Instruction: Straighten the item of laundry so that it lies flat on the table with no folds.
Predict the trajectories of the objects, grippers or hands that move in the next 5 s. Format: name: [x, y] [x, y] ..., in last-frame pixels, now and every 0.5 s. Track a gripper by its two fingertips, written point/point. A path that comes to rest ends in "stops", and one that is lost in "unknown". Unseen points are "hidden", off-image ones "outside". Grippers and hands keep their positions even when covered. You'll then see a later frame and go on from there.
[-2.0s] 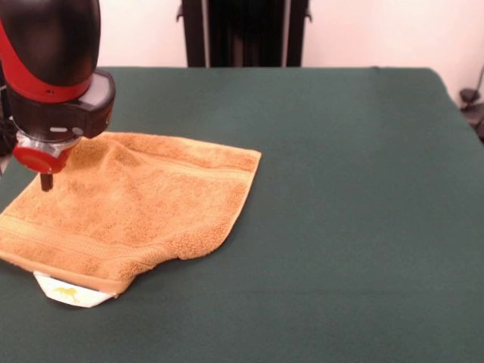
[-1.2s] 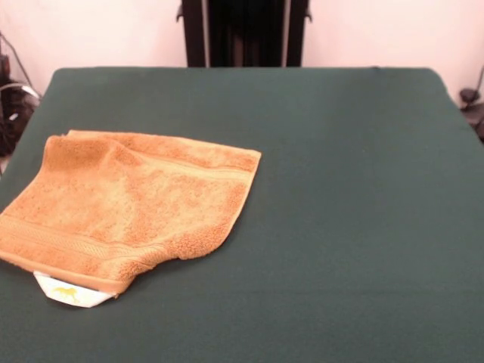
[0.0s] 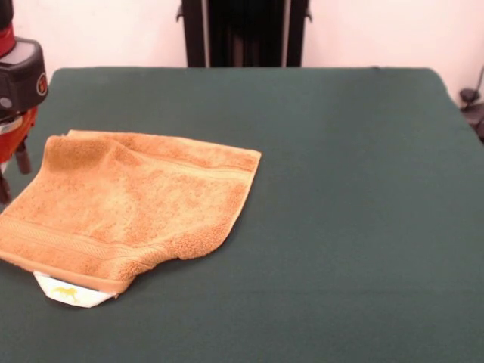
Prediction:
gripper: [3, 195]/[19, 173] [18, 191]/[32, 169] [25, 179]/[39, 158] [35, 166]/[49, 146] [52, 158]/[65, 138] [72, 161]/[83, 141] [95, 167]/[104, 148] [101, 162]/[110, 143] [108, 157]/[116, 138] [121, 147]/[129, 129] [131, 147]/[139, 130]

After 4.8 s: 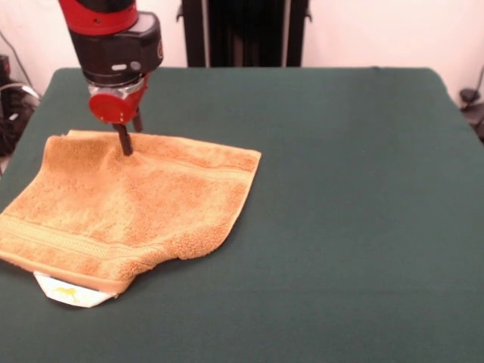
orange towel: [123, 206] [123, 206] [123, 206] [123, 206] [123, 204] [123, 203] [123, 203] [123, 203] [123, 203] [124, 202] [129, 197]
gripper: [127, 148]/[134, 130] [141, 145]/[148, 127] [148, 143]/[155, 126] [149, 155]/[155, 139] [148, 155]/[155, 139] [151, 148]/[151, 148] [150, 149]/[151, 148] [151, 148]/[151, 148] [151, 149]/[151, 148] [151, 148]/[151, 148] [160, 143]/[160, 143]

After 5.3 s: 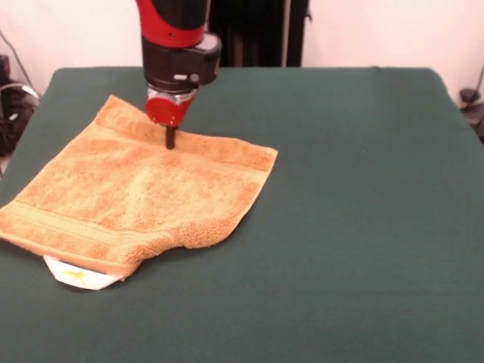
orange towel: [135, 193] [135, 193] [136, 191] [142, 181] [153, 165] [167, 150] [193, 120] [208, 105] [201, 120] [198, 127] [209, 126]
gripper: [169, 141]/[169, 141] [169, 141]/[169, 141] [169, 140]/[169, 140] [178, 130]/[178, 130] [189, 118]/[190, 117] [199, 109]/[199, 109] [217, 56]/[217, 56] [201, 38]/[201, 37] [184, 105]/[184, 105] [190, 112]/[190, 112] [213, 108]/[213, 108]

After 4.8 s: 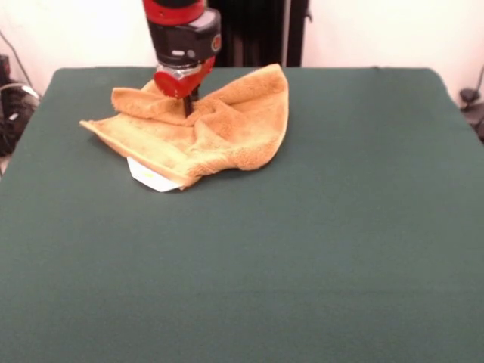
orange towel: [198, 127] [220, 126] [249, 109] [251, 113] [247, 123] [250, 129] [261, 132] [302, 137] [327, 144] [327, 152] [326, 154]
gripper: [191, 112]/[191, 112] [233, 100]/[233, 100] [277, 48]/[277, 48] [269, 70]/[269, 70] [251, 105]/[251, 105] [259, 112]/[259, 112] [289, 107]/[289, 107] [343, 92]/[343, 92] [371, 97]/[371, 97] [370, 119]/[393, 108] [369, 130]/[392, 119]

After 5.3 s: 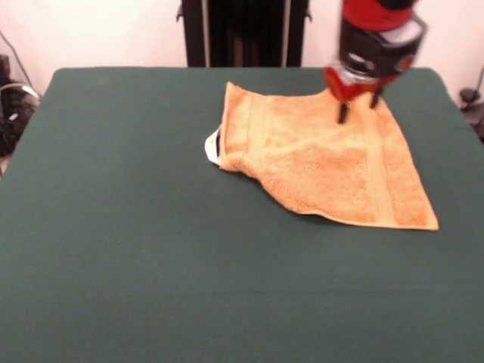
gripper: [344, 119]/[367, 108] [252, 47]/[278, 36] [181, 40]/[210, 31] [86, 86]/[121, 85] [82, 110]/[117, 107] [91, 128]/[128, 124] [106, 150]/[143, 144] [121, 165]/[156, 155] [144, 169]/[176, 156] [170, 179]/[201, 164] [176, 190]/[207, 175]

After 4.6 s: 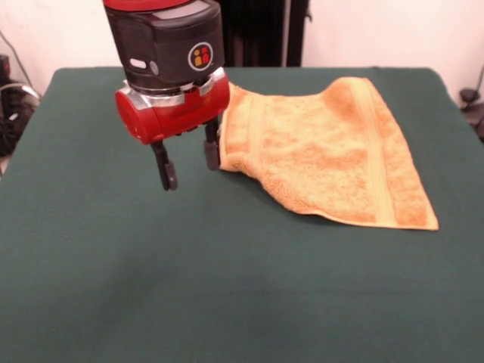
gripper: [172, 180]/[203, 166] [178, 192]/[209, 177] [199, 197]/[228, 180] [237, 197]/[264, 180] [230, 182]/[257, 165] [233, 163]/[258, 145] [244, 161]/[267, 143] [255, 173]/[276, 155] [249, 194]/[269, 177] [257, 190]/[257, 189] [256, 190]/[256, 190]

